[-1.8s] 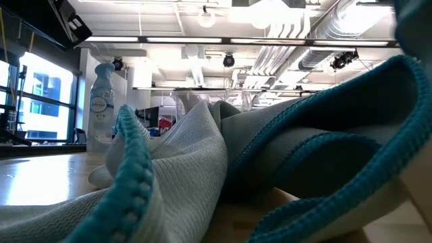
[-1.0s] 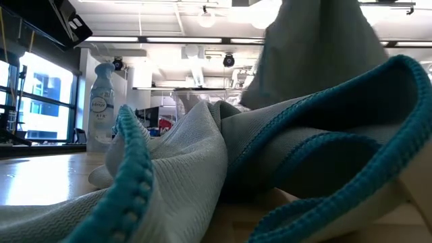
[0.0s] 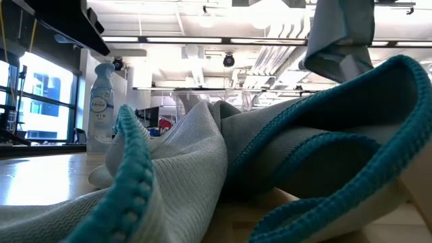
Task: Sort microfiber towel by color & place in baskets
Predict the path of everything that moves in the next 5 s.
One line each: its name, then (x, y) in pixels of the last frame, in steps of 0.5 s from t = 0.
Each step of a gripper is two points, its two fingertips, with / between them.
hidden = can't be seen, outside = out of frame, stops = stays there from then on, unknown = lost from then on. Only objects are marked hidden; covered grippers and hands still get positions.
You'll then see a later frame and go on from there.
grey towel with teal trim: (340, 39) (338, 64) (337, 89) (335, 113) hidden hidden hidden hidden hidden hidden hidden
robot's left gripper: (107, 54)/(107, 54) (121, 61)/(121, 61) (124, 61)/(124, 61) (126, 57)/(126, 57) (126, 57)/(126, 57) (131, 57)/(131, 57) (131, 57)/(131, 57) (128, 57)/(128, 57) (125, 62)/(124, 60) (112, 74)/(113, 67) (124, 34)/(125, 29)
robot's right gripper: outside outside (334, 12)/(334, 12) (336, 83)/(336, 83) (334, 104)/(334, 104) (325, 101)/(328, 101) (311, 68)/(315, 70) (292, 25)/(292, 25) (327, 17)/(327, 17) (374, 41)/(374, 41) (401, 50)/(401, 50)

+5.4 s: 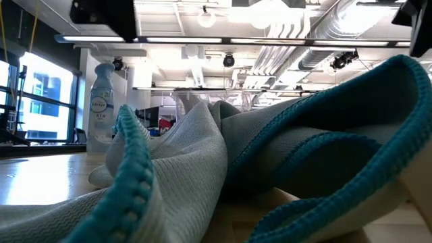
plain grey towel: hidden hidden hidden hidden hidden hidden hidden (42, 57) (97, 68) (136, 55) (143, 38)
robot's left gripper: (129, 43)/(130, 40) (17, 30)/(19, 29) outside outside outside outside outside outside outside outside outside
robot's right gripper: (416, 56)/(416, 56) (400, 54)/(400, 54) (388, 53)/(388, 53) (387, 51)/(387, 51) (383, 49)/(383, 49) (375, 47)/(375, 47) (370, 46)/(370, 46) (370, 46)/(370, 46) (370, 46)/(370, 46) (359, 49)/(359, 49) (331, 57)/(331, 57)

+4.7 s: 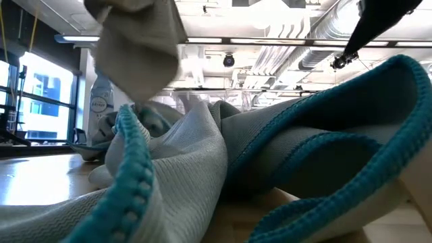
plain grey towel: (137, 42) (156, 38) (197, 41) (193, 31) (191, 41) (202, 72) (211, 76) (220, 79) (217, 103) (212, 119) (212, 125)
robot's left gripper: outside outside outside outside outside (201, 21)/(201, 21) (196, 80)/(196, 80) (241, 18)/(241, 18) (223, 54)/(223, 54) (214, 75)/(214, 75) (218, 114)/(218, 114)
robot's right gripper: (346, 54)/(346, 54) (327, 59)/(327, 59) (323, 59)/(323, 59) (320, 57)/(320, 57) stops

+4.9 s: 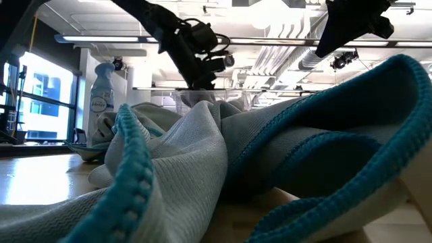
grey towel with teal trim and tag: (246, 165) (246, 165) (246, 165) (246, 165) (246, 165) (246, 165) (246, 165) (246, 170) (268, 121) (283, 40) (313, 33)
robot's left gripper: (217, 112)/(217, 112) (221, 110)/(222, 110) (208, 82)/(211, 81) (186, 36)/(186, 36) (144, 23)/(144, 23) (100, 65)/(100, 65) (60, 75)/(60, 75) (38, 50)/(38, 50) (45, 32)/(45, 32) (90, 24)/(90, 24) (125, 44)/(125, 44)
robot's right gripper: (318, 55)/(318, 55) (316, 54)/(316, 54) (315, 54)/(315, 54) (317, 55)/(317, 55) (292, 25)/(292, 26) (269, 6)/(265, 18) (241, 67)/(237, 72) (226, 139)/(227, 137) (247, 41)/(248, 41) outside outside

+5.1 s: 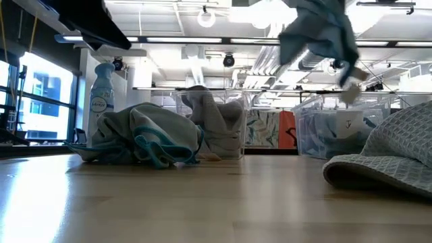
grey towel with teal trim and tag: (321, 35) (330, 52) (339, 69) (342, 90) (342, 111) (343, 125) stops
robot's left gripper: (129, 47)/(129, 47) (149, 51)/(149, 51) (152, 49)/(152, 49) (153, 50)/(153, 50) (152, 50)/(152, 50) (152, 51)/(152, 51) (155, 67)/(155, 67) (154, 66)/(154, 66) (152, 65)/(152, 65) (149, 64)/(149, 64) (149, 63)/(149, 63)
robot's right gripper: outside (315, 6)/(315, 6) (328, 36)/(328, 36) (327, 62)/(327, 62) (326, 92)/(326, 92) (334, 115)/(334, 115) (326, 112)/(331, 111) (339, 77)/(339, 78) (324, 49)/(324, 49) (345, 53)/(345, 53) (394, 64)/(394, 64)

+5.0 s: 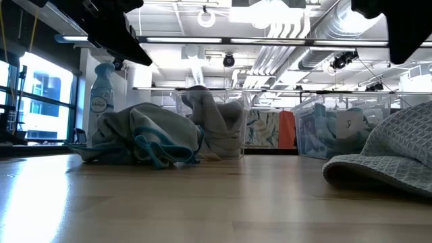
grey waffle-weave towel: (393, 154) (393, 154) (393, 154) (392, 153) (392, 153) (393, 150) (385, 142) (338, 109) (291, 77) (252, 52) (225, 38)
robot's left gripper: (149, 63)/(149, 63) (148, 63)/(148, 63) (148, 63)/(148, 63) (148, 63)/(148, 63) (147, 62)/(147, 62) (147, 62)/(147, 62) (145, 61)/(145, 61) (164, 12)/(164, 12) outside outside outside
robot's right gripper: (394, 64)/(394, 64) (410, 75)/(414, 76) (427, 109)/outside (422, 109)/(430, 112) (416, 108)/outside (404, 103)/(427, 111) (369, 95)/(370, 95) outside outside outside outside

